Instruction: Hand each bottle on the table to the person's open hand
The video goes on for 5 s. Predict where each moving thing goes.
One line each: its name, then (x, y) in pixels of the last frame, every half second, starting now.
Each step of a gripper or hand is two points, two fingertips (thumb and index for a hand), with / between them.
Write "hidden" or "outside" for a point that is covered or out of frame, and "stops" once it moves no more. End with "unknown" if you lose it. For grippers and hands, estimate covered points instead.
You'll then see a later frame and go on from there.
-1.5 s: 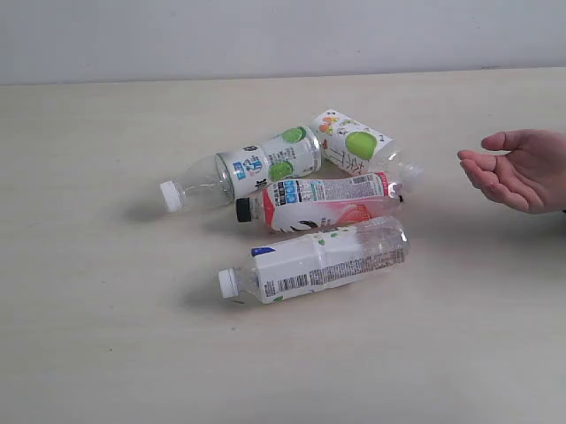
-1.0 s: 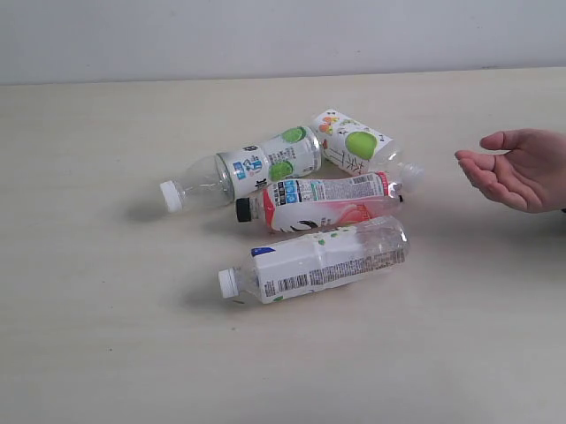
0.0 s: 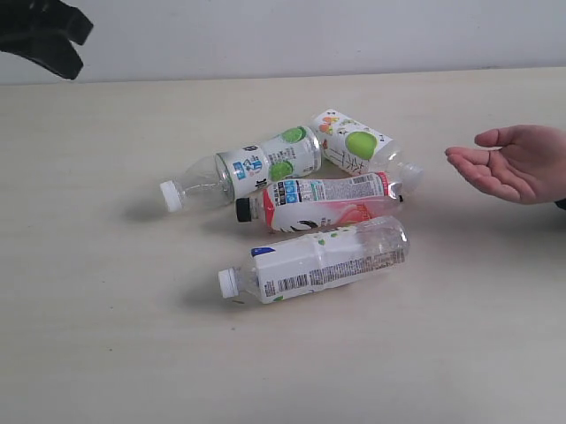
clear bottle with lime label: (245, 170) (245, 170) (245, 170) (245, 170) (245, 170) (243, 168) (238, 166) (226, 158) (243, 110) (387, 117) (487, 99)
person's hand: (475, 140)/(446, 151) (475, 141)/(447, 151) (475, 142)/(448, 152) (475, 143)/(449, 153) (474, 145)/(449, 156) (473, 147)/(448, 158) (471, 148)/(447, 159) (470, 148)/(446, 159) (470, 149)/(444, 160) (470, 150)/(443, 163) (476, 151)/(442, 166)
robot's left gripper: (79, 73)/(79, 73) (175, 89)/(179, 96) (192, 105)/(215, 150) (210, 139)/(231, 181) (212, 156)/(232, 198) (213, 160)/(232, 202) (212, 167)/(234, 208) (178, 172)/(195, 208) (184, 121)/(225, 149) (305, 163)/(365, 188) (470, 149)/(550, 126)

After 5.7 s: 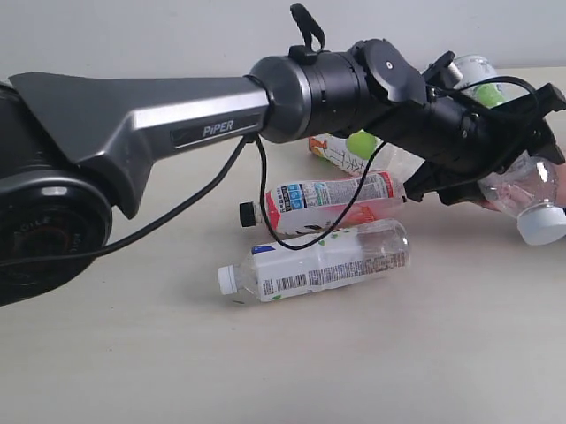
clear bottle with lime label: (506, 146) (509, 153) (513, 156) (523, 169) (539, 208) (540, 204) (524, 158) (512, 144) (528, 128) hidden hidden
person's hand: (495, 157)/(464, 172) (498, 162)/(467, 178) (499, 164)/(469, 181) (501, 165)/(471, 182) (501, 166)/(471, 184) (489, 164)/(460, 182) (472, 159)/(456, 175) (486, 145)/(461, 166) (523, 124)/(497, 143) outside outside
robot's left gripper: (498, 193)/(561, 157) (505, 204)/(563, 166) (509, 203)/outside (510, 212)/outside (512, 217)/outside (513, 205)/(564, 177) (482, 135)/(526, 100) (469, 163)/(536, 113) (480, 147)/(556, 101) (462, 134)/(512, 120) (416, 102)/(417, 103)

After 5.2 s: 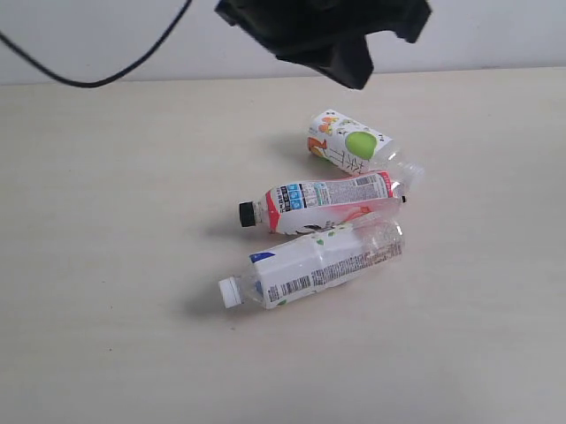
robot's left gripper: (361, 80)/(362, 80) (132, 78)/(133, 79) outside outside stops
robot's right gripper: outside outside outside outside outside outside outside outside (547, 26)/(547, 26) (367, 201)/(367, 199) (350, 225)/(345, 199)

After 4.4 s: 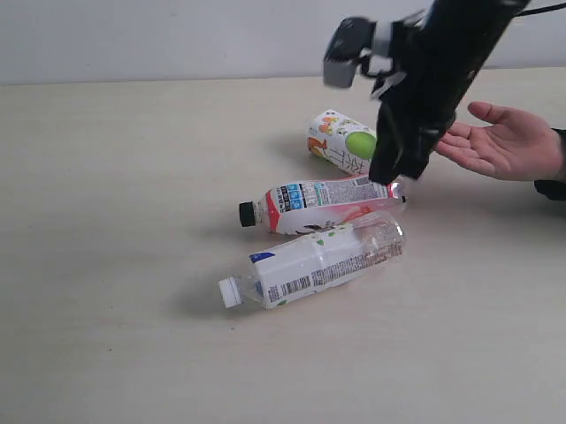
clear bottle with white barcode label: (317, 261) (317, 261) (317, 261) (316, 261) (316, 261) (316, 261) (325, 271) (336, 268) (421, 163) (498, 105) (518, 98)
person's hand: (468, 107)/(426, 123) (466, 111)/(421, 128) (466, 112)/(421, 130) (465, 113)/(421, 131) (465, 115)/(421, 132) (464, 116)/(421, 133) (464, 118)/(421, 135) (463, 119)/(421, 136) (462, 124)/(419, 142) (461, 128)/(420, 147) (457, 133)/(422, 149)
robot's right gripper: (381, 179)/(381, 178) (356, 216)/(354, 202) (330, 240)/(310, 187) (299, 278)/(273, 222) (305, 295)/(281, 238) (296, 309)/(274, 253) (295, 316)/(277, 265) (301, 321)/(292, 272) (337, 155)/(359, 111) (446, 88)/(498, 73) (461, 71)/(519, 67)

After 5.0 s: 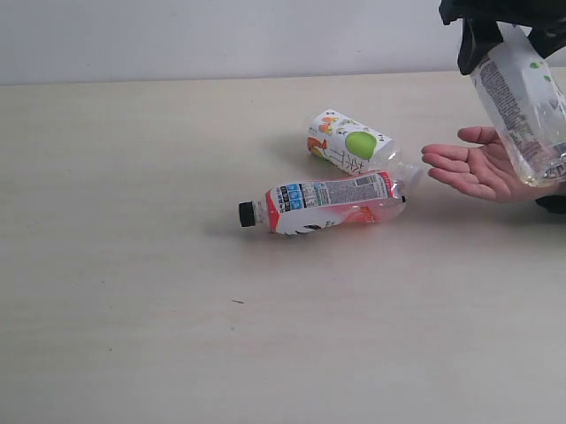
clear bottle with white barcode label: (518, 98) (517, 96) (502, 128) (506, 142) (508, 148) (509, 148) (508, 150) (536, 147) hidden hidden hidden
person's hand: (457, 133)/(422, 149) (462, 136)/(428, 151) (461, 137)/(427, 150) (460, 138)/(428, 150) (460, 138)/(430, 148) (459, 138)/(431, 147) (459, 140)/(434, 148) (489, 150)/(489, 169) outside outside outside
robot's right gripper: (461, 71)/(519, 67) (461, 69)/(518, 65) (446, 109)/(499, 104) (457, 128)/(508, 119) (454, 130)/(505, 122) (456, 133)/(508, 125) (444, 126)/(514, 115) (382, 11)/outside (364, 28)/outside (337, 103)/(342, 42) (324, 138)/(308, 71)

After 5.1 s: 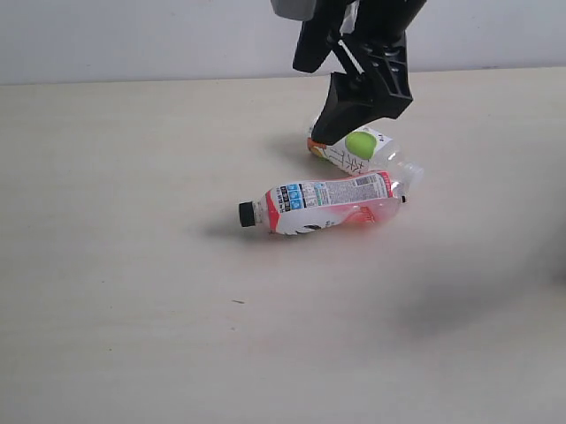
robot's right gripper: (320, 140)/(303, 73) (326, 140)/(307, 73) (323, 146)/(307, 81) (312, 201)/(308, 142) (316, 220)/(315, 162) (321, 234)/(317, 177) (316, 235)/(311, 178) (313, 236)/(309, 179) (316, 241)/(310, 184) (311, 243)/(307, 187) (309, 240)/(304, 184)

